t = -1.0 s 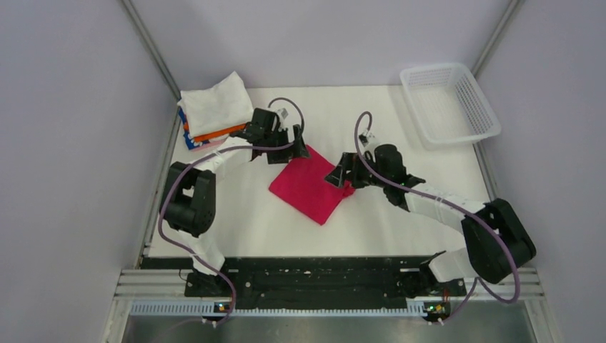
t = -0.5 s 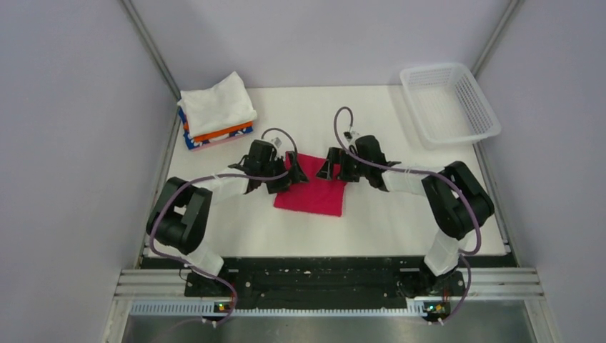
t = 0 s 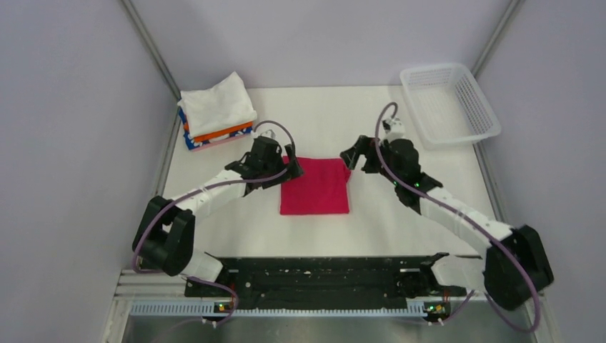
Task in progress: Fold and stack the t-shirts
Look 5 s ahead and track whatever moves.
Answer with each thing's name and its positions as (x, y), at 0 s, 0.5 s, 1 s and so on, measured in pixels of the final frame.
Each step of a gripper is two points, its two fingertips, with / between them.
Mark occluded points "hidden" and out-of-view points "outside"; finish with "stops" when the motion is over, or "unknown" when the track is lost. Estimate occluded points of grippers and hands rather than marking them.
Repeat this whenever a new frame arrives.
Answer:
red t-shirt: (315, 186) (315, 186) (314, 181) (290, 145) (260, 113) (251, 98) (241, 92) (231, 93) (224, 98) (215, 105) (215, 105)
robot's left gripper: (279, 180)/(302, 171) (278, 180)/(300, 174) (296, 169)/(296, 169) (272, 129)/(272, 129) (250, 97)/(251, 97) (246, 81)/(247, 81) (233, 74)/(234, 74) (212, 75)/(213, 75) (194, 89)/(195, 89) (180, 100)/(202, 89) (179, 102)/(202, 89)
robot's right gripper: (343, 153)/(365, 154) (366, 160)/(388, 165) (373, 161)/(396, 167) (374, 162)/(399, 168) (374, 164)/(400, 170) (374, 165)/(399, 170) (372, 168)/(397, 173) stops

